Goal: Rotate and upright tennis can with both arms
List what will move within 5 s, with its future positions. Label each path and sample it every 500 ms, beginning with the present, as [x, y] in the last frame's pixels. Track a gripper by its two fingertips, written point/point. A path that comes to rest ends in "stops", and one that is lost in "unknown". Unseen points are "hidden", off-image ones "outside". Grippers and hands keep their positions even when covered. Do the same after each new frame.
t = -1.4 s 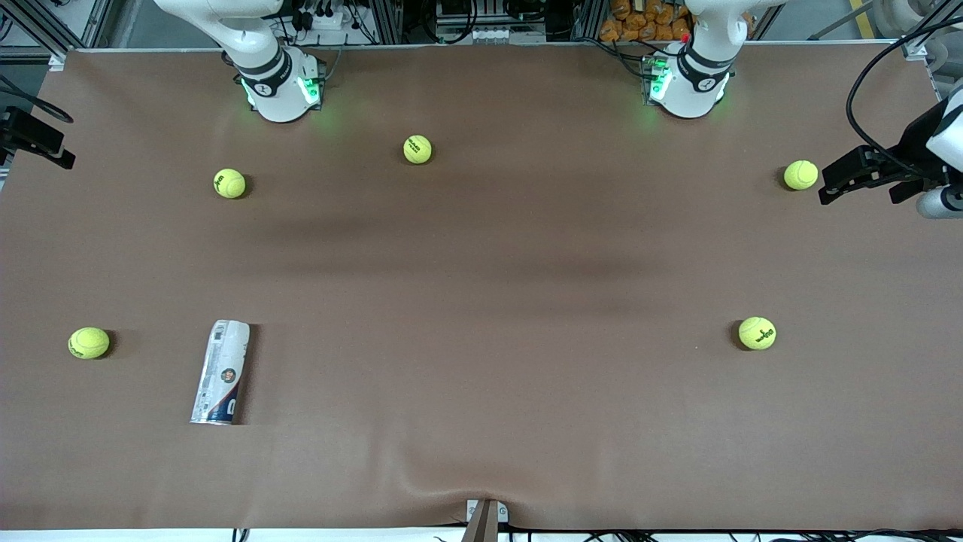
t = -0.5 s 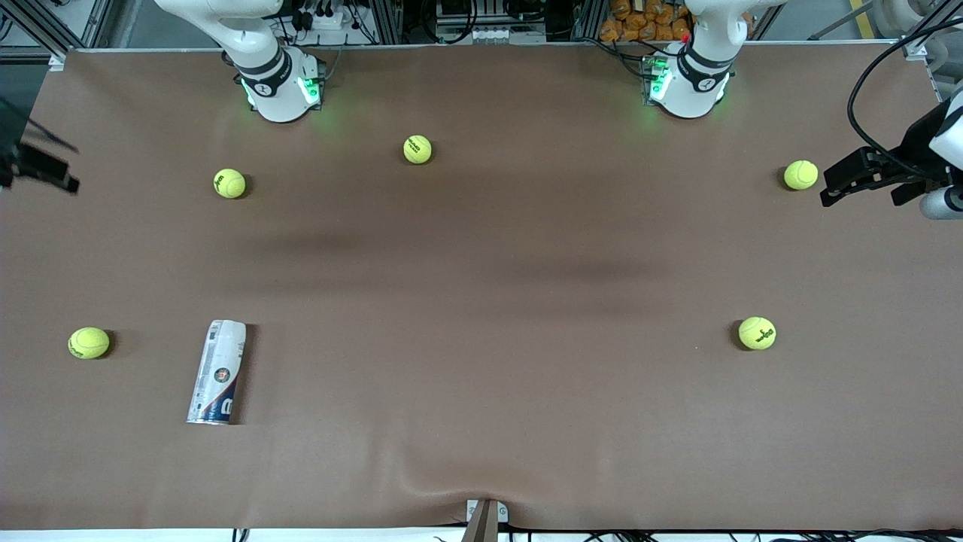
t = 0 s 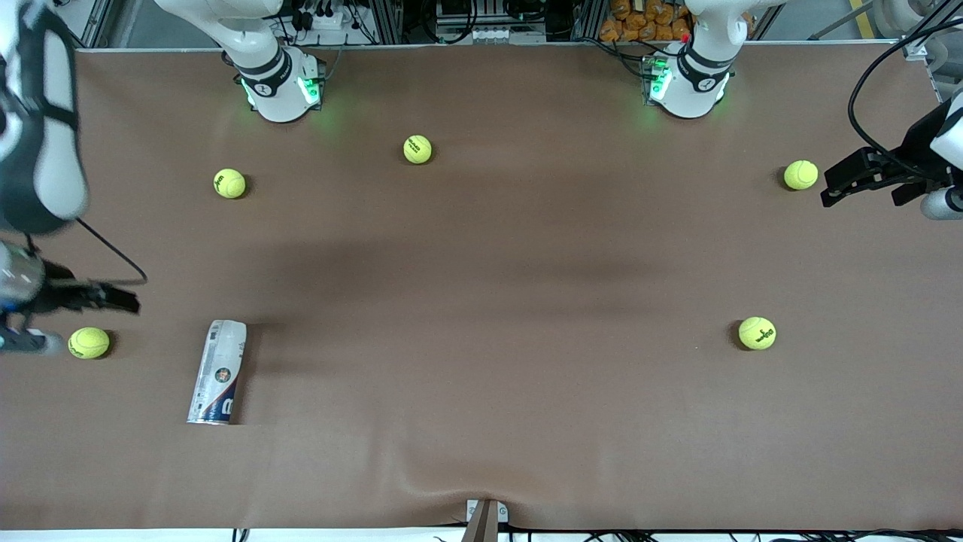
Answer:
white and blue tennis can: [218, 372] [217, 372] [216, 372] [215, 372] [225, 374] [255, 385] [288, 394] [378, 355] [469, 316] [482, 317] [481, 322]
robot's right gripper: [81, 306]/[134, 308] [144, 374]/[191, 372] [184, 380]/[225, 380] [196, 375]/[235, 375] [198, 373]/[236, 373] [208, 382]/[233, 381] [277, 404]/[304, 387] [406, 365]/[420, 337] [484, 325]/[483, 300] [482, 337]/[479, 301] [480, 327]/[478, 288]

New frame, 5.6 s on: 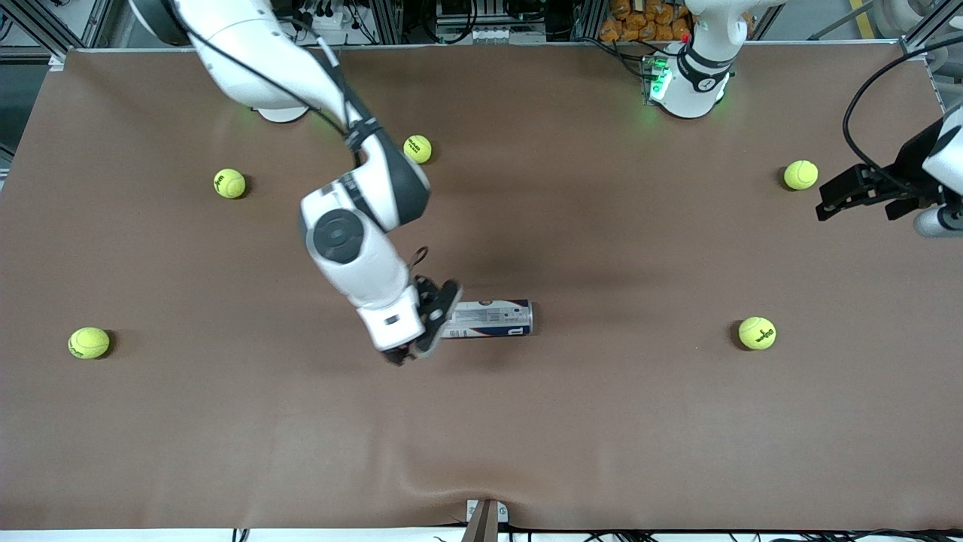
robot's left gripper: [820, 217]/[884, 215] [806, 241]/[866, 241] [756, 255]/[809, 259] [714, 277]/[761, 285] [663, 305]/[697, 311] [612, 328]/[635, 330] [577, 333]/[594, 335] [557, 332]/[571, 332] [536, 328]/[546, 326] [535, 322]/[544, 322] [524, 320]/[531, 319]
robot's right gripper: [409, 357]/[431, 315] [302, 385]/[341, 350] [199, 376]/[249, 347] [93, 325]/[154, 304] [39, 270]/[102, 256] [15, 211]/[80, 203] [22, 175]/[84, 175] [25, 171]/[87, 170] [31, 162]/[94, 164] [28, 163]/[92, 164] [12, 171]/[77, 171]

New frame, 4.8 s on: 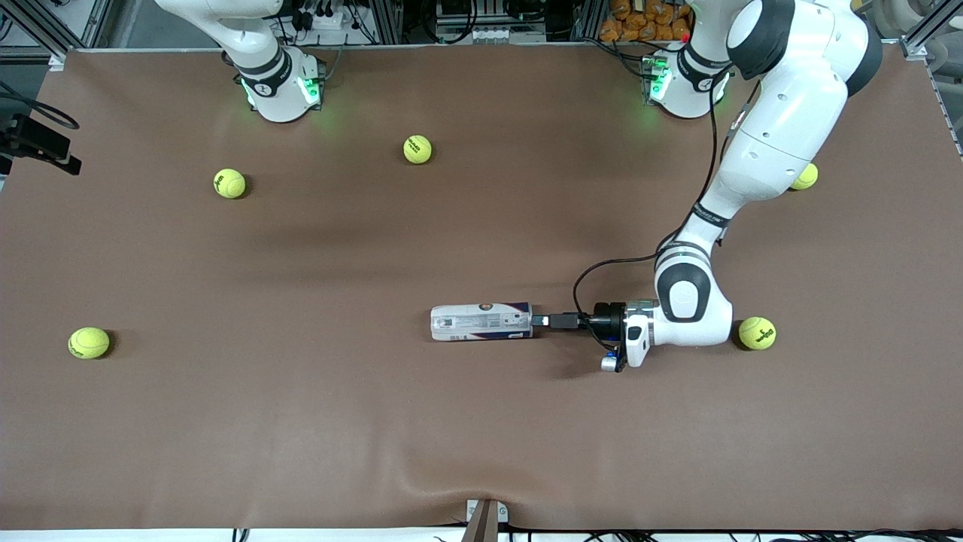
white and blue tennis can: [481, 322] [481, 322] [482, 323] [490, 326] [499, 325] [485, 310] [474, 298] [472, 279] [483, 246] [486, 231] [491, 227]
robot's left gripper: [531, 322]/[538, 321] [517, 317]/[523, 316] [517, 315]/[518, 315] [526, 324]/[527, 324] [530, 322]/[531, 322] [497, 296]/[499, 296] [485, 286]/[488, 286] [473, 263]/[476, 263] [476, 224]/[478, 225] [468, 204]/[471, 204] [471, 201]/[473, 201]
robot's right gripper: [12, 168]/[77, 169] [19, 179]/[83, 179] [25, 189]/[88, 190] [4, 187]/[71, 190] outside/[61, 190] stops

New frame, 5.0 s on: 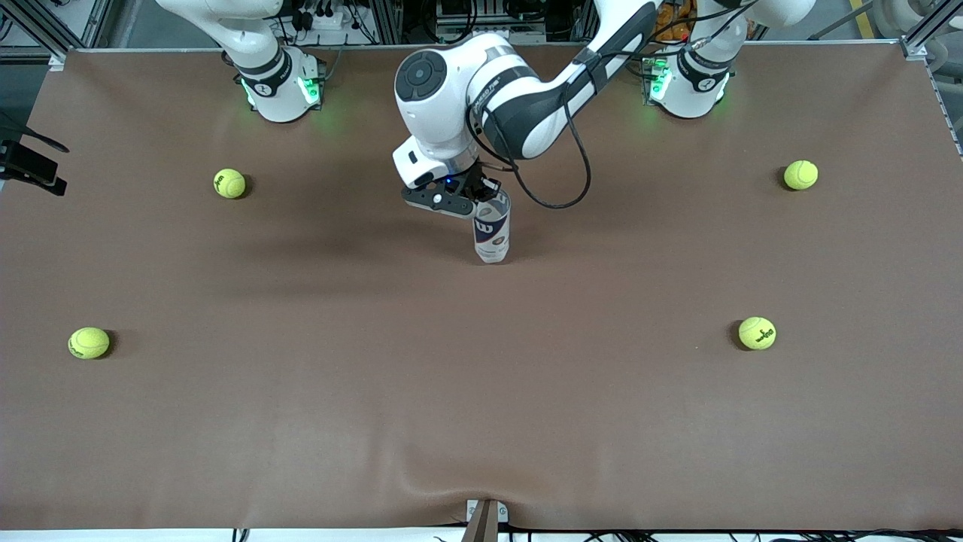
robot's left gripper: [471, 201]/[473, 201] [476, 206]/[478, 206] [477, 209]/[481, 210] [462, 212]/[496, 219] [495, 211]/[547, 215] [614, 230]/[677, 228] [737, 233]/[804, 233] [762, 208]/[825, 207] [764, 180]/[829, 180] [806, 177]/[871, 176] [810, 170]/[876, 169]

